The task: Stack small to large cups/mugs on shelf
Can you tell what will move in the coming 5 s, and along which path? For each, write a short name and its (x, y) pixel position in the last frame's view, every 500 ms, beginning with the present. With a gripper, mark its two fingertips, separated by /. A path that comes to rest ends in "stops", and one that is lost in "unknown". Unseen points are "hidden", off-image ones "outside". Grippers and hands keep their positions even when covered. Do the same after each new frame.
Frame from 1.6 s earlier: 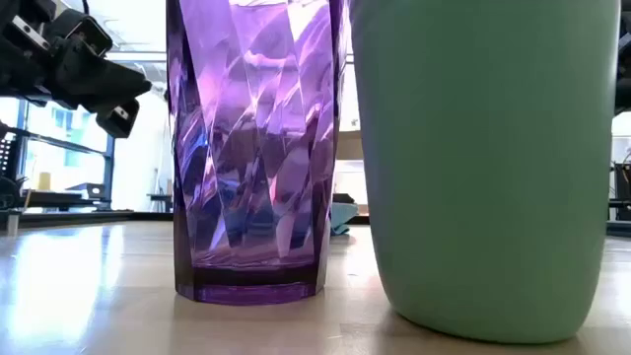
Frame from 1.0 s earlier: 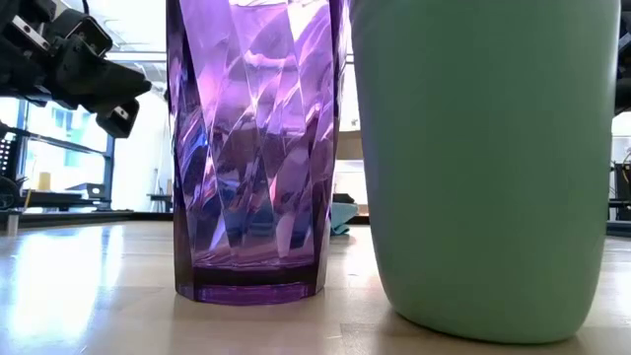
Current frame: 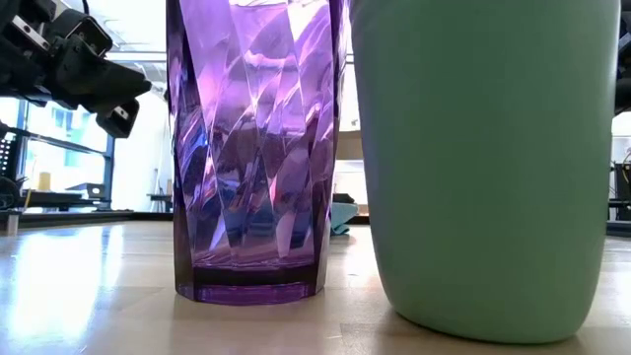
robot's left gripper: (151, 89)/(147, 85) (152, 89)/(148, 85) (151, 89)/(147, 85) (154, 88)/(150, 84) (155, 82)/(151, 77) (155, 83)/(151, 77) (154, 84)/(151, 79) (159, 87)/(157, 81) (159, 88)/(157, 82) (159, 88)/(157, 81) (160, 83)/(158, 76)
robot's right gripper: (497, 121)/(480, 139) (497, 121)/(480, 139) (497, 121)/(480, 139) (493, 105)/(478, 128) (479, 101)/(472, 130) (473, 116)/(469, 141) (472, 130)/(470, 153) (472, 130)/(470, 154) (471, 130)/(470, 154) (471, 129)/(470, 154) (485, 47)/(472, 74)

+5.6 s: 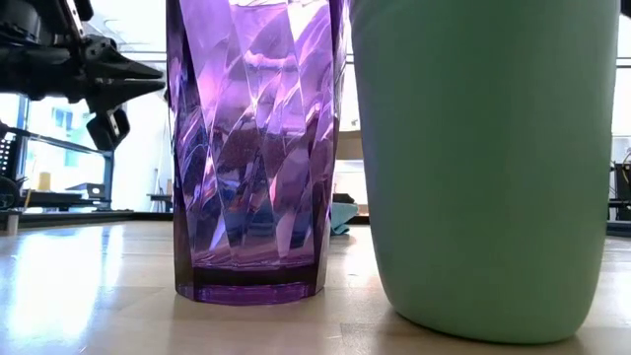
purple faceted glass: (254, 140) (254, 140) (254, 140) (254, 140) (254, 140) (254, 140) (254, 140) (254, 140) (254, 140) (248, 127) (279, 102)
robot's left gripper: (167, 87)/(166, 81) (156, 56)/(153, 49) (152, 83)/(150, 75) (154, 94)/(152, 88) stops
robot's right gripper: outside outside/(448, 8) outside/(400, 34) outside/(340, 28) outside/(292, 40) (281, 24)/(297, 67) (293, 35)/(308, 76) (300, 25)/(311, 71) (290, 56)/(305, 98) (280, 92)/(286, 102) (279, 53)/(279, 54)

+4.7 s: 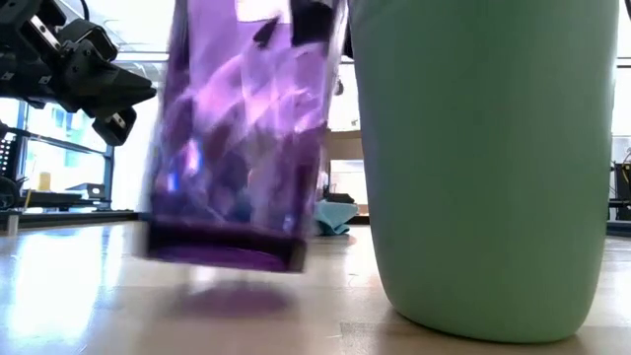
purple faceted glass: (245, 118) (301, 91) (358, 64) (392, 47) hidden (367, 61) (377, 71) hidden hidden hidden hidden
robot's right gripper: (282, 95)/(284, 98) (298, 23)/(298, 23) (375, 25)/(375, 25) (381, 55)/(381, 55) (384, 65)/(384, 65) (369, 50)/(369, 50) (405, 2)/(405, 2) (410, 38)/(410, 38) (405, 47)/(405, 47) (399, 65)/(399, 65) (406, 69)/(406, 69)

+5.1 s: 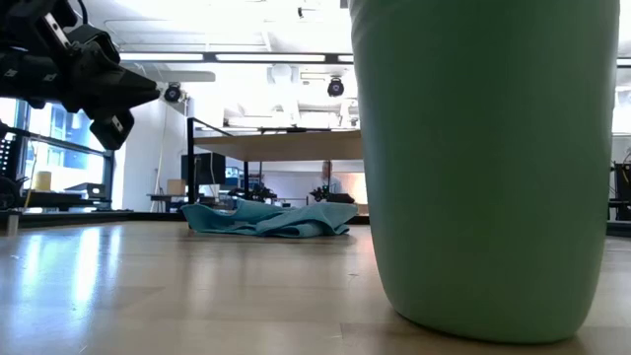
robot's left gripper: (161, 97)/(159, 92) (161, 97)/(158, 92) (160, 97)/(158, 92) (160, 97)/(158, 92) (160, 97)/(158, 92) (160, 97)/(158, 92) (158, 97)/(156, 92) (159, 97)/(157, 92) (157, 96)/(155, 91) (137, 72)/(133, 64) (138, 19)/(133, 10)
robot's right gripper: (403, 73)/(403, 73) (404, 80)/(404, 80) (402, 80)/(402, 80) (406, 82)/(406, 82) (404, 81)/(405, 81) (400, 80)/(403, 82) (395, 87)/(398, 89) (389, 75)/(399, 83) (403, 40)/(415, 51) outside/(481, 2) (537, 2)/(533, 27)

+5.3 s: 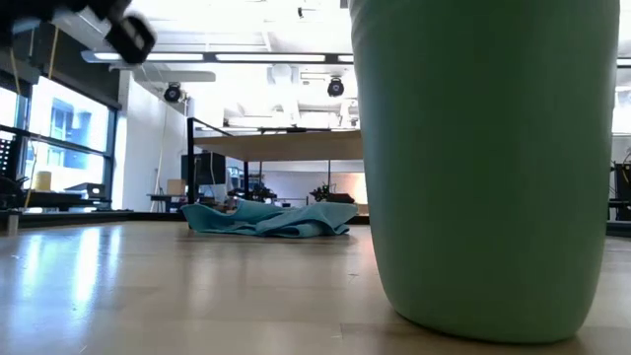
green cup: (486, 154) (486, 154) (486, 154) (486, 154) (486, 154) (486, 154) (486, 154) (486, 154) (486, 154) (486, 154) (473, 148)
robot's left gripper: outside outside outside outside outside outside outside (394, 2)/outside (395, 74)/outside (402, 83)/(436, 30) (393, 116)/(422, 74)
robot's right gripper: (532, 27)/(526, 52) (535, 73)/(530, 93) (495, 65)/(491, 84) (498, 61)/(493, 78) (511, 66)/(504, 83) stops

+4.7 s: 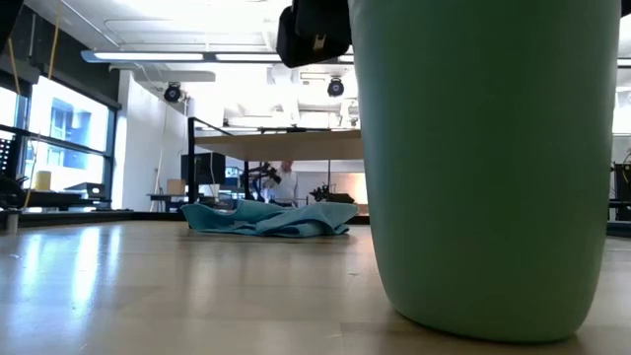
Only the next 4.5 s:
green cup: (486, 154) (465, 144) (444, 134) (397, 118) (331, 97) (266, 76) (282, 73) (297, 70) (310, 77) (314, 85)
robot's left gripper: (402, 84)/(433, 38) (396, 127)/(426, 88) (391, 128)/(393, 126) (305, 130)/(306, 130) (268, 74)/(268, 74) (265, 80)/(265, 80) (283, 50)/(283, 50) (286, 57)/(286, 57) (296, 72)/(296, 72) (298, 75)/(298, 75)

